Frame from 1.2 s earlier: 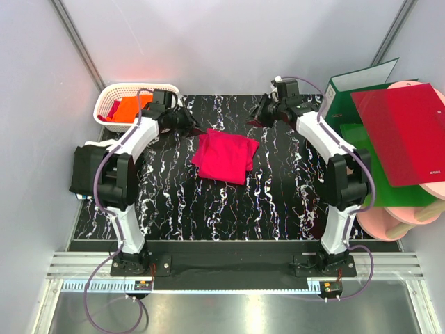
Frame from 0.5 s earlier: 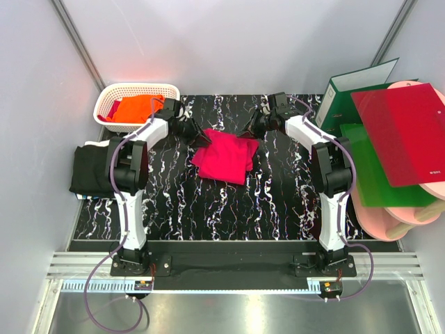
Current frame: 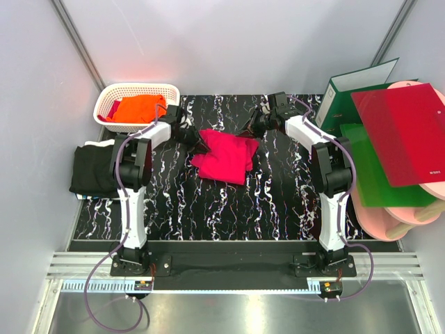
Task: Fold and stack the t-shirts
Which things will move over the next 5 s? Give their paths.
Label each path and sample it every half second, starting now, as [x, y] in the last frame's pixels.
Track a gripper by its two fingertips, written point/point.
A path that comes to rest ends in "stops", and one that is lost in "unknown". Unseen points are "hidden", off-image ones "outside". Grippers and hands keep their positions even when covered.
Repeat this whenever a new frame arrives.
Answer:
folded crimson t-shirt: [225, 156] [224, 156] [223, 157] [222, 156] [221, 155] [220, 155] [220, 155] [220, 155] [224, 156] [234, 157] [200, 169]
robot's left gripper: [208, 152]/[210, 150] [204, 154]/[216, 142] [205, 156]/[212, 150] [208, 153]/[208, 153] [198, 149]/[198, 149] [192, 146]/[197, 143] [212, 148]/[212, 148] [193, 145]/[206, 133] [191, 163]/[207, 152] [221, 164]/[222, 164] [190, 174]/[192, 174]
robot's right gripper: [236, 135]/[236, 135] [232, 137]/[232, 137] [224, 149]/[224, 149] [224, 149]/[224, 149] [223, 148]/[223, 148] [227, 143]/[227, 143] [224, 150]/[224, 150] [227, 150]/[227, 150] [226, 151]/[226, 151] [227, 152]/[227, 152] [229, 156]/[229, 156]

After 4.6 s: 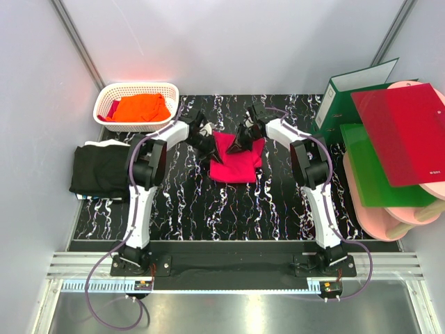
folded crimson t-shirt: [236, 157] [193, 171] [169, 174] [140, 161] [121, 158] [110, 160] [106, 161] stops
robot's left gripper: [220, 166]/[222, 165] [177, 175]/[179, 174] [152, 177]/[154, 177] [125, 154]/[128, 153] [99, 163]/[101, 162] [90, 167]/[92, 166] [81, 170]/[83, 169] [74, 175]/[94, 159] [88, 156]/[104, 137] [137, 163]/[137, 163] [130, 154]/[130, 154]

